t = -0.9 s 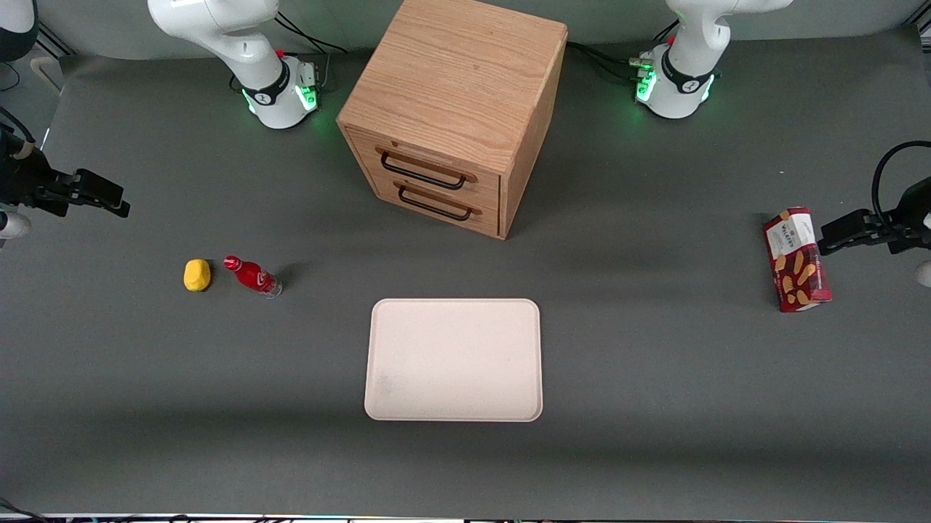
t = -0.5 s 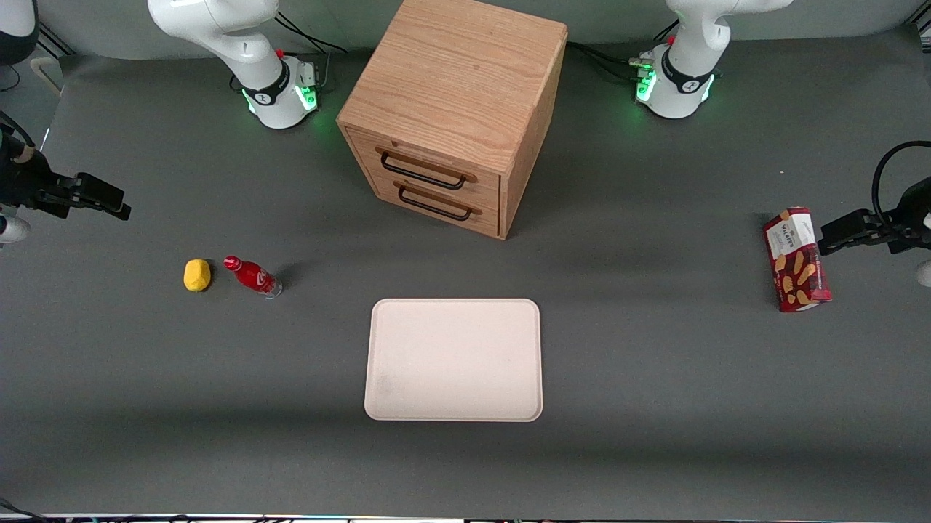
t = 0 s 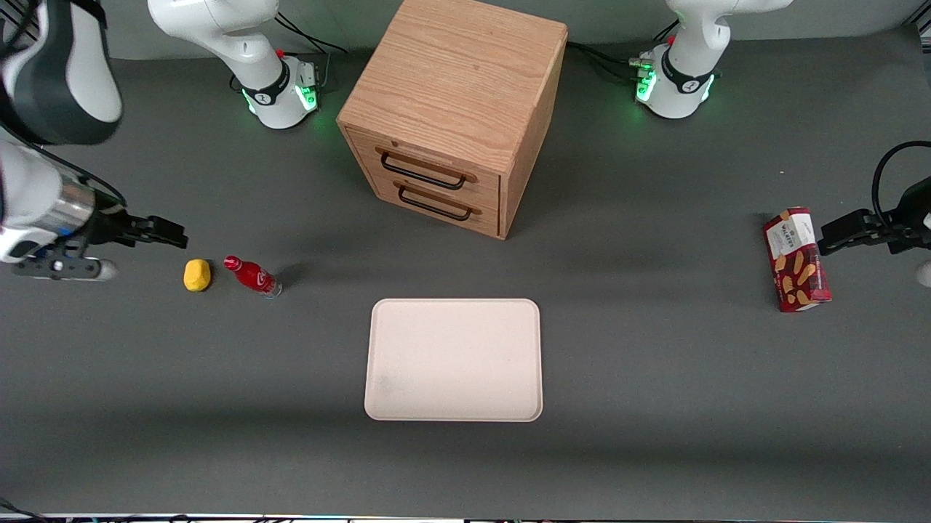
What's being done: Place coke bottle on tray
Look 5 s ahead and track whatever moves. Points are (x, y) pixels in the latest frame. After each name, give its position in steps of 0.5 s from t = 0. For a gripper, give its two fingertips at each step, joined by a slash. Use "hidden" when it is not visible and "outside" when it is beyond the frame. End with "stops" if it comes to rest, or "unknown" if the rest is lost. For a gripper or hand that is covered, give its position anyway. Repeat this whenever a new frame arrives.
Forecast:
red coke bottle: (255, 278) (255, 278) (255, 278) (255, 278) (254, 278) (246, 281) (221, 275) (274, 310) (353, 358) (386, 379) (390, 382)
gripper: (138, 242)/(185, 244) (196, 264)/(237, 264) (211, 267)/(251, 267) (216, 268)/(253, 268) (230, 270)/(245, 270) (224, 274)/(238, 274) (190, 263)/(208, 261) (230, 291)/(251, 289) (332, 354)/(350, 351) (367, 375)/(383, 372) (371, 374)/(387, 372)

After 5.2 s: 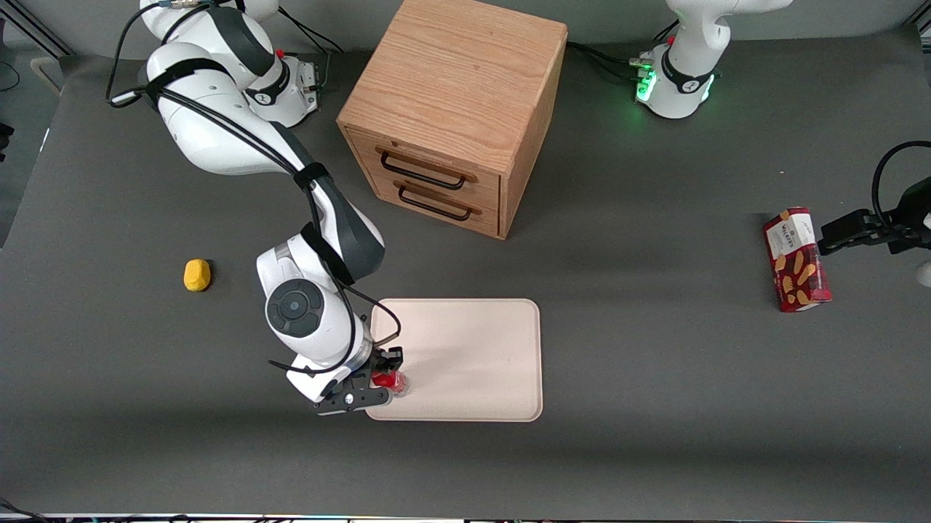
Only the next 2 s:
gripper: (370, 374)/(388, 372) (354, 375)/(399, 369) (344, 378)/(391, 373) (267, 335)/(317, 337) (143, 229)/(191, 236)

